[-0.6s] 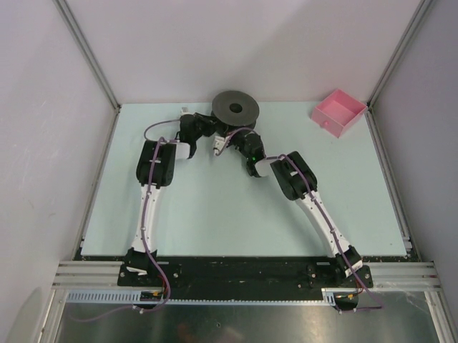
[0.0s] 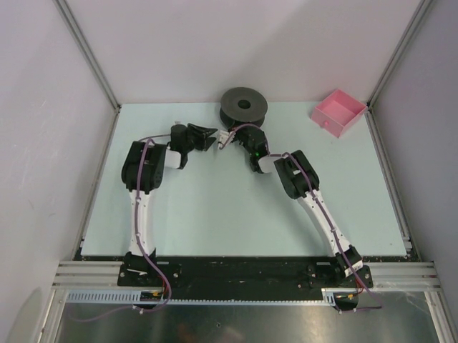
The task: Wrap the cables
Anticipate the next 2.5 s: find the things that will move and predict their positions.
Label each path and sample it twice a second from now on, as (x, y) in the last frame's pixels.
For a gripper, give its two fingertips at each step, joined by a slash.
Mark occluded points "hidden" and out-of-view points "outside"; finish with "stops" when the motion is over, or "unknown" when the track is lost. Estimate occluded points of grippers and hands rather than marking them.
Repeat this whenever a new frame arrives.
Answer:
robot's left gripper: (215, 138)/(216, 130) (213, 138)/(214, 129) (211, 139)/(213, 129) (208, 143)/(211, 132) (197, 139)/(210, 129) (179, 108)/(200, 113)
robot's right gripper: (236, 115)/(236, 115) (236, 118)/(237, 117) (234, 127)/(235, 126) (231, 139)/(232, 137) (235, 148)/(241, 136) (279, 119)/(306, 105)

